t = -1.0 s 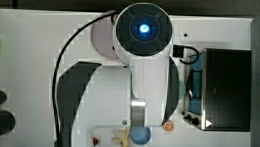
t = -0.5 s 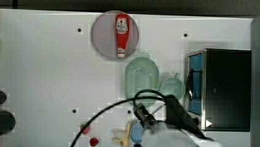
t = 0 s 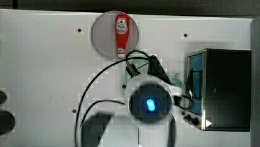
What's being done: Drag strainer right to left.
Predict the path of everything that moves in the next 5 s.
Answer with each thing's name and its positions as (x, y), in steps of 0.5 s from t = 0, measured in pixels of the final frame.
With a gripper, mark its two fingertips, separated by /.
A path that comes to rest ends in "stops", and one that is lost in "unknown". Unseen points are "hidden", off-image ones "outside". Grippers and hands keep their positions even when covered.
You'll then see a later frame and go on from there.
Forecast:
green oval strainer: (142, 82) (142, 82) (142, 82) (138, 83) (128, 84) (115, 84) (102, 84) (81, 87) (73, 86) (65, 83) (55, 83)
gripper: (147, 95)/(134, 74) (137, 104)/(132, 88) (134, 95)/(132, 79) (127, 96)/(124, 80) (118, 96)/(116, 80) (104, 98)/(103, 82) (89, 93)/(89, 77) (76, 97)/(77, 81) (66, 94)/(67, 78) (58, 92)/(60, 76) (45, 92)/(46, 75)

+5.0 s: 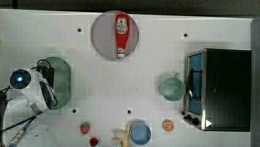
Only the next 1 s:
gripper: (45, 92)/(46, 76) (52, 98)/(49, 81) (83, 70)/(72, 46)

